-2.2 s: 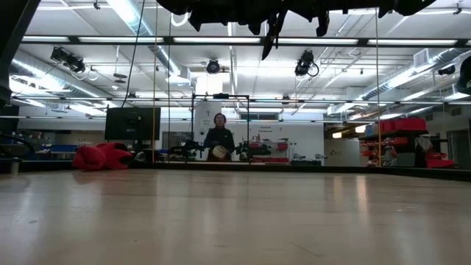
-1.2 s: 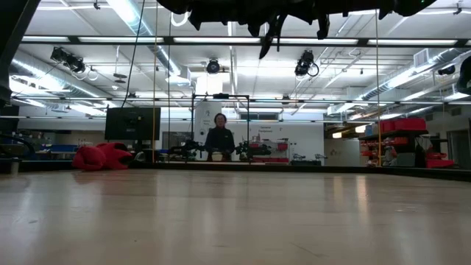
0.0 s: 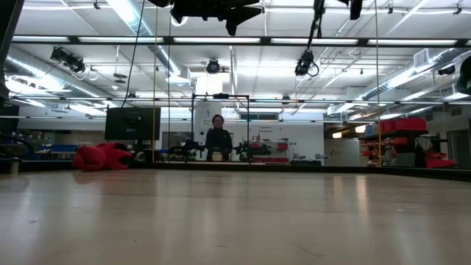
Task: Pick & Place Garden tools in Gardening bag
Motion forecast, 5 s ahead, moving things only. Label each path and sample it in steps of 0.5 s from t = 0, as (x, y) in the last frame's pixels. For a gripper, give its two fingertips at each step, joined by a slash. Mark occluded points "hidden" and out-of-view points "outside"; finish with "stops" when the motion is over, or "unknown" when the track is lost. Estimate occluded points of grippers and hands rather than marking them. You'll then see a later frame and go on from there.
dark garden trowel: (317, 15) (354, 9) (359, 11) (372, 11) (397, 6) (410, 4) hidden hidden hidden hidden hidden
robot's left gripper: (261, 9)/outside (261, 9)/outside (264, 12)/(264, 0) outside outside outside outside outside outside outside outside

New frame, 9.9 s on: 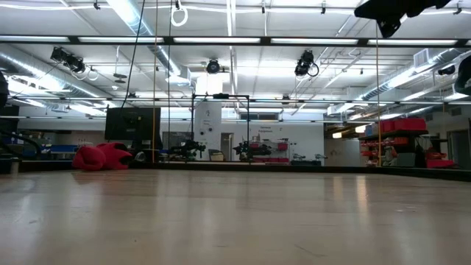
robot's left gripper: outside (247, 24)/(247, 23) (228, 57)/(228, 57) (183, 74)/(183, 74) (158, 88)/(159, 87) (138, 101)/(139, 101) (126, 107)/(134, 106) (116, 129)/(136, 129) (118, 136)/(141, 135) stops
robot's right gripper: (356, 13)/(356, 13) (353, 17)/(353, 17) (352, 18)/(352, 18) (346, 25)/(346, 25) (344, 28)/(344, 28) stops

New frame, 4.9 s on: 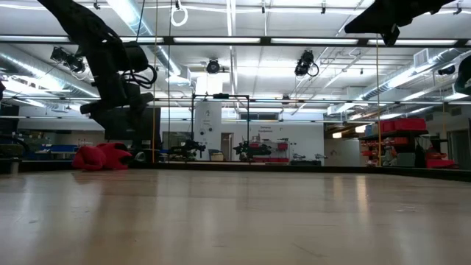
robot's left gripper: (117, 138)/(140, 136) (117, 140)/(142, 135) (114, 121)/(136, 121) (103, 132)/(127, 136) (101, 140)/(125, 147) (99, 147)/(123, 157) (100, 149)/(125, 158) (102, 151)/(125, 159) (104, 152)/(120, 158) (107, 153)/(117, 157) (109, 154)/(115, 156)

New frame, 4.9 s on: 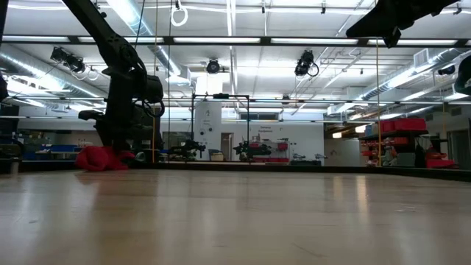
red gardening gloves: (105, 158) (106, 158) (107, 158) (121, 146) (141, 130) (171, 106) (204, 77) (219, 52) (229, 21) (232, 7) (230, 2)
robot's left gripper: (109, 154)/(115, 156) (112, 156)/(114, 157) (115, 157)/(117, 157) (122, 145)/(123, 145) (146, 124)/(147, 124) (173, 103)/(174, 103) (204, 72)/(205, 71) (218, 48)/(218, 48) (228, 6)/(229, 5) outside outside
robot's right gripper: (346, 34)/(346, 34) (346, 34)/(346, 34) (346, 34)/(346, 34) (346, 33)/(346, 34) (343, 25)/(343, 25) (343, 24)/(343, 25) (341, 17)/(341, 18) (340, 12)/(340, 13) (339, 3)/(339, 8) outside/(336, 1) outside

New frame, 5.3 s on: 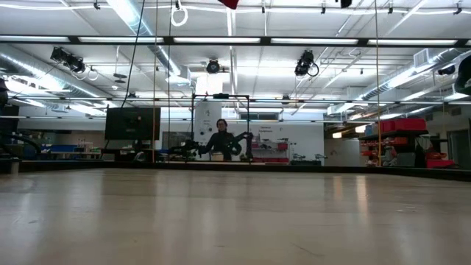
red gardening gloves: (230, 1) (230, 0) (230, 0) (230, 0) (230, 0) (230, 0) (230, 0) (230, 0) (230, 0) (233, 2) (239, 4)

